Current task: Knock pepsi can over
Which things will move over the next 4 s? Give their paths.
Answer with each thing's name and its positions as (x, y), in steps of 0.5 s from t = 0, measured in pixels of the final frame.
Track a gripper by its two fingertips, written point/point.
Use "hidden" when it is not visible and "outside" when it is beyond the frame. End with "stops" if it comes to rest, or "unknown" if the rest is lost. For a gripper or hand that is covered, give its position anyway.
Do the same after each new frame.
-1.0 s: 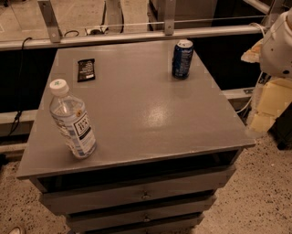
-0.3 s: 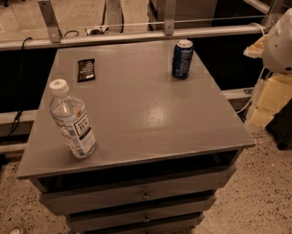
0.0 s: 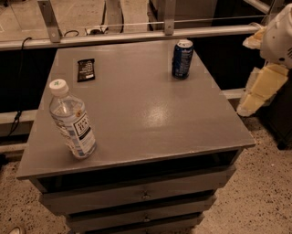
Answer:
blue Pepsi can: (182, 59) (182, 59) (182, 59) (182, 59) (182, 59) (177, 60) (170, 63) (147, 73) (141, 80)
robot gripper: (241, 112)/(244, 43) (222, 96)/(231, 41) (204, 86)/(217, 42) (191, 81)/(205, 44) (178, 79)/(193, 46) (169, 77)/(182, 43) (160, 75)/(168, 41) (153, 80)/(159, 44) (155, 83)/(161, 46)

